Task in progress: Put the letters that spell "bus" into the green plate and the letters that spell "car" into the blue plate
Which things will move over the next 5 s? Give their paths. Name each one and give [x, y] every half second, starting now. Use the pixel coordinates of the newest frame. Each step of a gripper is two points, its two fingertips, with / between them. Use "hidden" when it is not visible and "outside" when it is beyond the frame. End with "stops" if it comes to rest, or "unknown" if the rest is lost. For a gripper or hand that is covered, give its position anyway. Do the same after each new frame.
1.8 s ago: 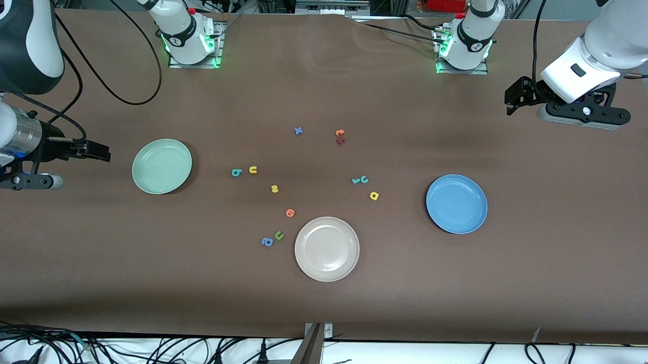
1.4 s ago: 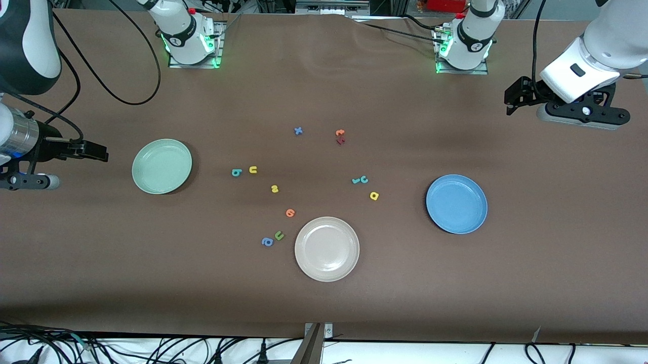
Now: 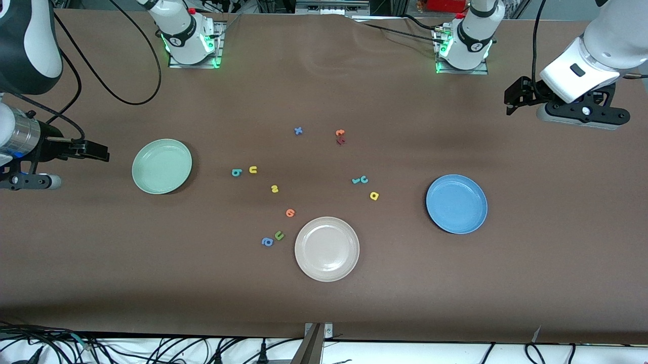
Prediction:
robot's left gripper: [509, 111]/[551, 117] [509, 111]/[551, 117] [509, 111]/[551, 117] [509, 111]/[551, 117] [509, 111]/[551, 117] [509, 111]/[551, 117] [509, 111]/[551, 117] [505, 110]/[547, 117] [459, 126]/[495, 136] [394, 165]/[426, 171] [367, 185]/[392, 191]
robot's right gripper: [69, 157]/[107, 158] [70, 157]/[107, 158] [70, 157]/[107, 158] [70, 157]/[107, 158] [70, 157]/[107, 158] [70, 157]/[107, 158] [70, 157]/[107, 158] [94, 160]/[130, 164] [157, 173]/[189, 183] [205, 184]/[230, 196] [217, 175]/[238, 188]

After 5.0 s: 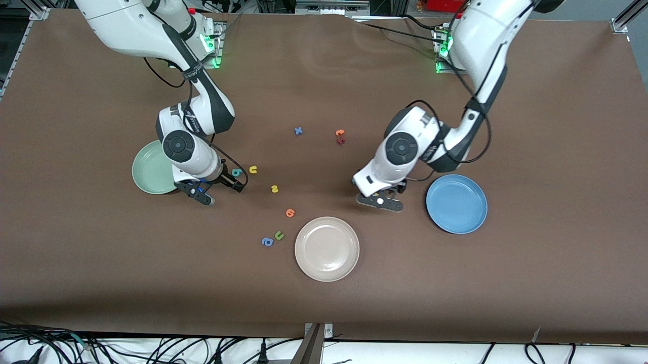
teal letter b: [236, 172] [236, 172] hidden hidden hidden hidden hidden hidden hidden [149, 168] hidden
robot's left gripper: [364, 184]/[389, 190] [364, 189]/[383, 194] [368, 192]/[375, 194] [389, 193]/[397, 195] [442, 202]/[451, 203] [398, 187]/[425, 191] [367, 170]/[392, 175] [363, 165]/[382, 181] [365, 172]/[373, 181] [360, 172]/[367, 181] [362, 174]/[367, 180]
robot's right gripper: [217, 174]/[238, 187] [225, 168]/[242, 182] [229, 170]/[243, 180] [231, 169]/[244, 179] [235, 171]/[244, 179] [236, 171]/[243, 177] [223, 168]/[232, 174] [164, 172]/[174, 175] [140, 170]/[150, 172] [138, 170]/[157, 173] [170, 165]/[194, 175]

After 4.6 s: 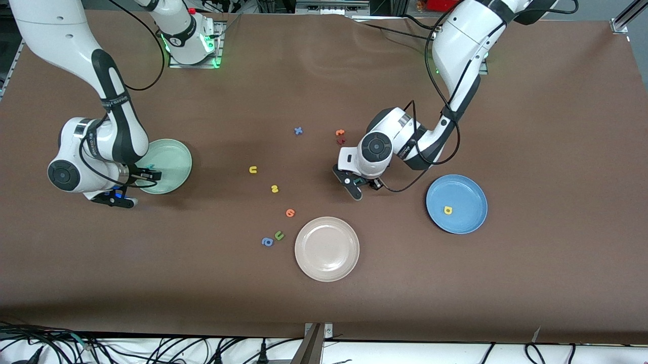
robot's left gripper: [361, 172]/[367, 181] [364, 175]/[368, 181] [408, 183]/[413, 189] [429, 189]/[440, 202] [389, 175]/[411, 191] [352, 178]/[377, 187] [340, 171]/[361, 178] [347, 176]/[362, 181] [354, 180]/[358, 181] [382, 186]/[387, 188] [428, 195]/[433, 197]
robot's right gripper: [138, 169]/[159, 174] [179, 164]/[203, 175] [235, 163]/[256, 176] [240, 164]/[259, 176] [243, 164]/[258, 174] [246, 162]/[261, 172] [250, 164]/[260, 171] [252, 166]/[259, 170] [252, 166]/[258, 170] [250, 164]/[257, 169] [219, 164]/[227, 169]

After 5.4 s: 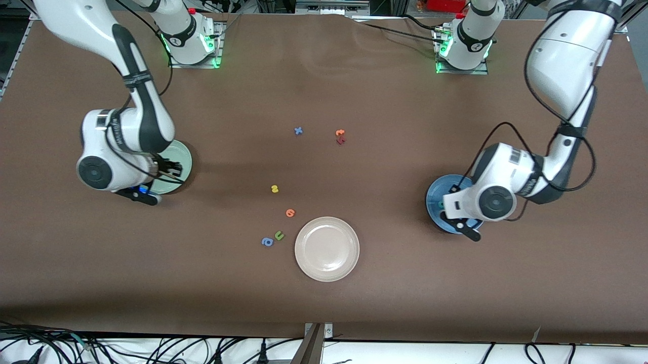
robot's left gripper: [460, 197]/[471, 204] [452, 184]/[475, 201] [473, 156]/[505, 171] [517, 134]/[556, 143] [518, 120]/[558, 125] [520, 109]/[560, 115] [520, 116]/[561, 122] [515, 116]/[556, 122] stops
robot's right gripper: [169, 162]/[177, 165] [153, 158]/[162, 160] [148, 158]/[170, 163] [177, 166]/[202, 173] [238, 177]/[265, 179] [256, 187]/[281, 186] [261, 192]/[284, 190] [271, 189]/[286, 188] [274, 190]/[280, 190] [239, 191]/[245, 191] [184, 170]/[191, 171]

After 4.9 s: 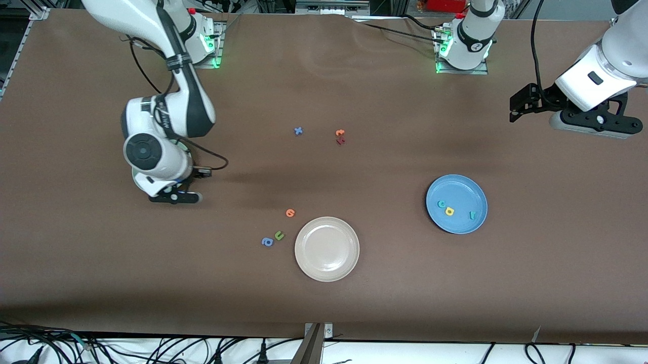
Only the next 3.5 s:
robot's right gripper: [193, 175]/[200, 175] [172, 165]/[178, 164] [167, 163]/[179, 162] [150, 164]/[177, 164] [107, 152]/[140, 152] [85, 150]/[122, 152] [83, 159]/[121, 161] [84, 162]/[122, 164]

